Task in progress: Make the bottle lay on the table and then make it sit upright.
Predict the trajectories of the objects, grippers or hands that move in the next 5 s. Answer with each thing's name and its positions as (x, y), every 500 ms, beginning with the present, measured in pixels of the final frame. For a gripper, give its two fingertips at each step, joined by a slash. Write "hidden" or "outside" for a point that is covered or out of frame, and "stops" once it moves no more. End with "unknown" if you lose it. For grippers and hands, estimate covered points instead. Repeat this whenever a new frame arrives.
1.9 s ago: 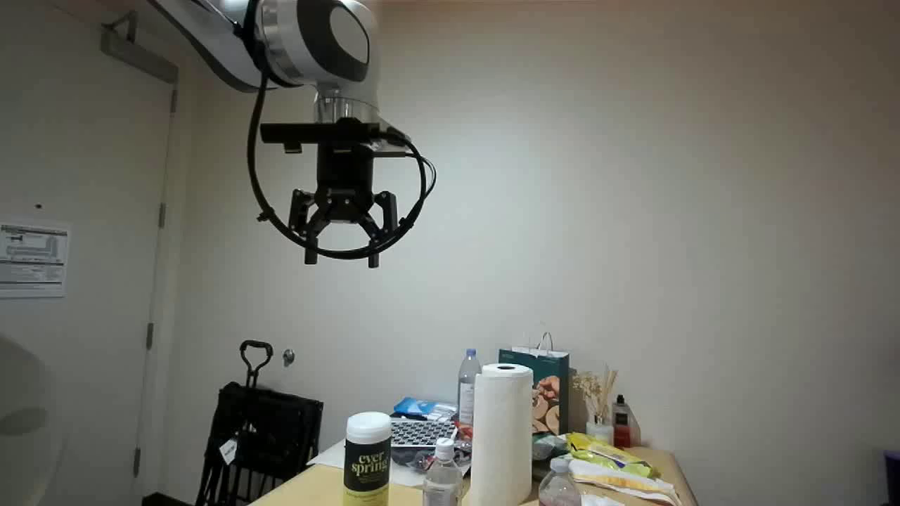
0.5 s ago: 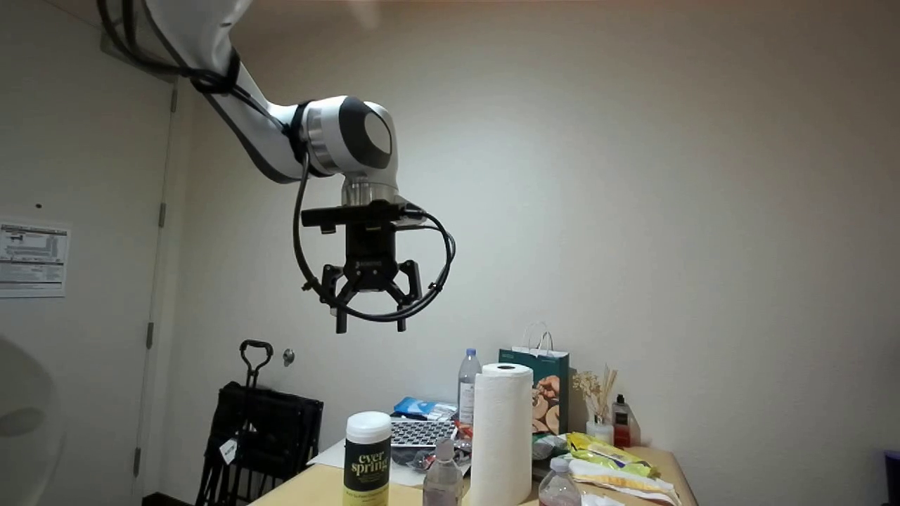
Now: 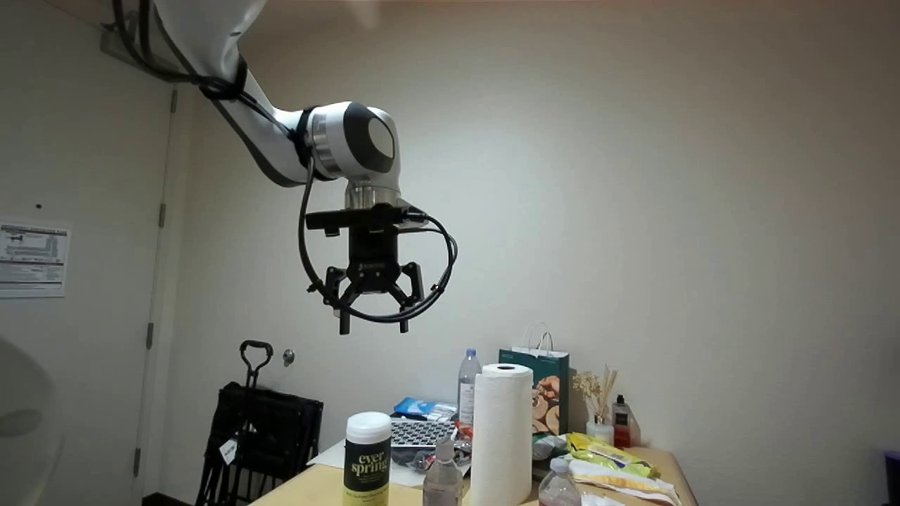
gripper: (403, 332)/(349, 335) (422, 400)/(365, 395) (452, 465)/(391, 454) (460, 466)/(402, 458) (465, 452)/(414, 450) (465, 455)/(415, 454) (468, 467)/(418, 464) (456, 481)/(428, 478) (448, 482)/(427, 480) (442, 478)/(419, 476) (435, 495)/(411, 490)

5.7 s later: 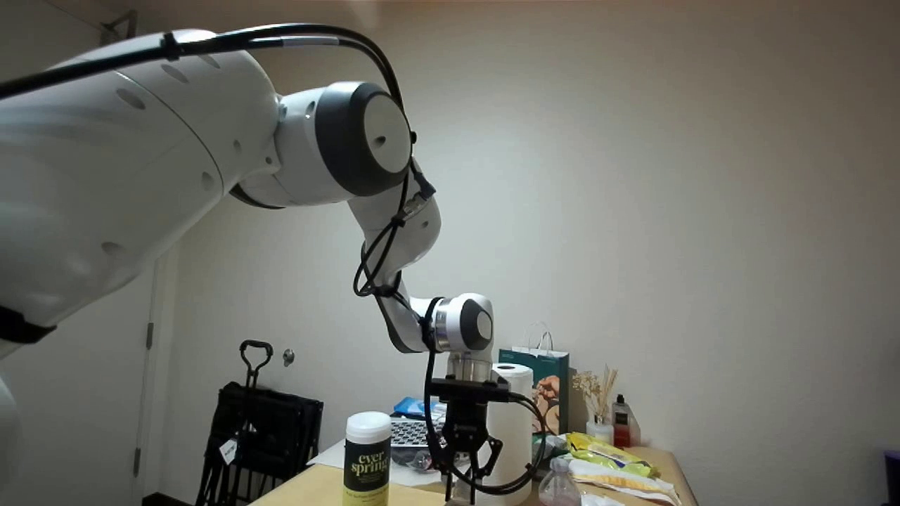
gripper: (471, 504)/(451, 502) (486, 493)/(458, 491) (497, 467)/(451, 464) (470, 443)/(422, 438) (458, 439)/(409, 433) (454, 458)/(405, 452) outside/(405, 505) outside outside outside outside

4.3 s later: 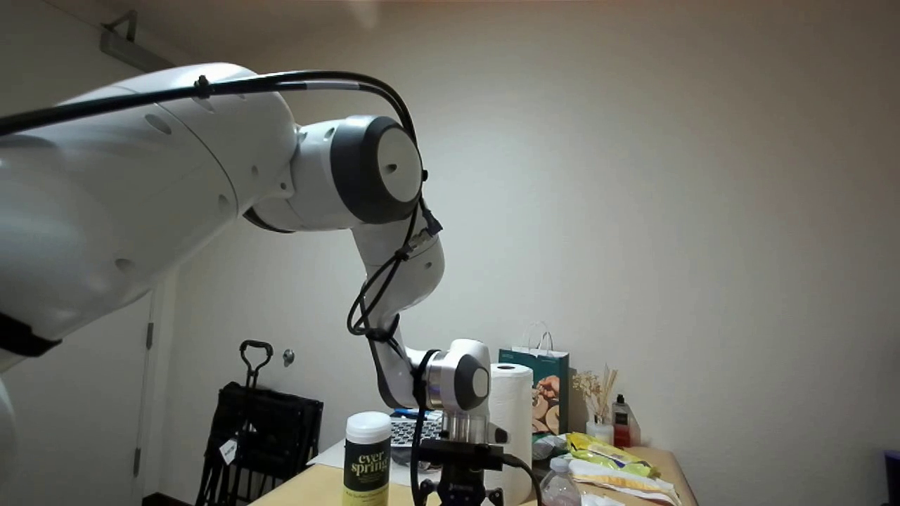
small clear plastic bottle with white cap: hidden hidden hidden (449, 503) (450, 497) (458, 472) (469, 441) (479, 418) (490, 394) (504, 402) (520, 420)
white paper towel roll: (502, 437) (502, 437) (502, 437) (502, 437) (502, 437) (503, 437) (509, 439) (519, 442) (529, 445) stops
gripper: outside outside outside outside outside (469, 474)/(448, 464) (505, 396)/(487, 389) (514, 364)/(497, 358) (509, 372)/(493, 366) (515, 407)/(500, 397) (533, 428)/(518, 415)

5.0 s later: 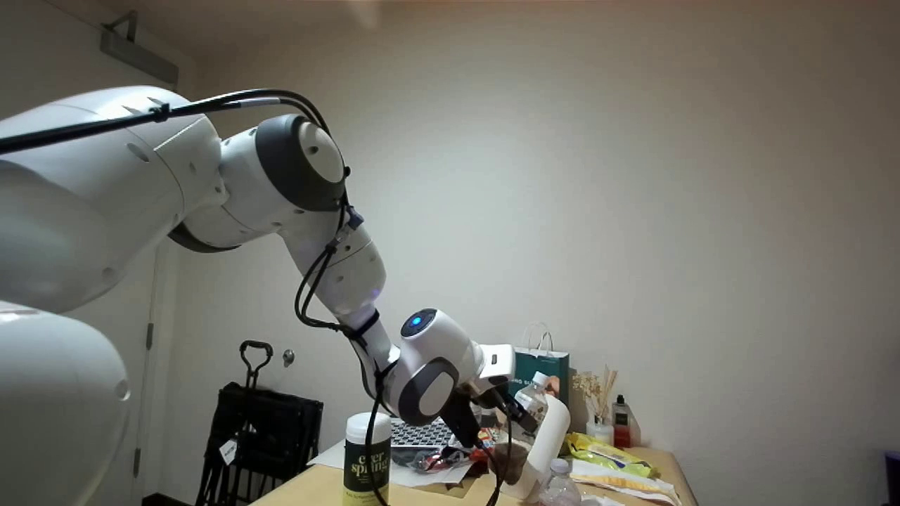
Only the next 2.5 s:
small clear plastic bottle with white cap: (520, 420) (523, 435) (516, 448) (513, 452) stops
gripper: (533, 428)/(518, 415) (534, 431)/(519, 422) (527, 436)/(509, 426) (529, 428)/(505, 415) (526, 384)/(502, 375) (514, 341)/(490, 333)

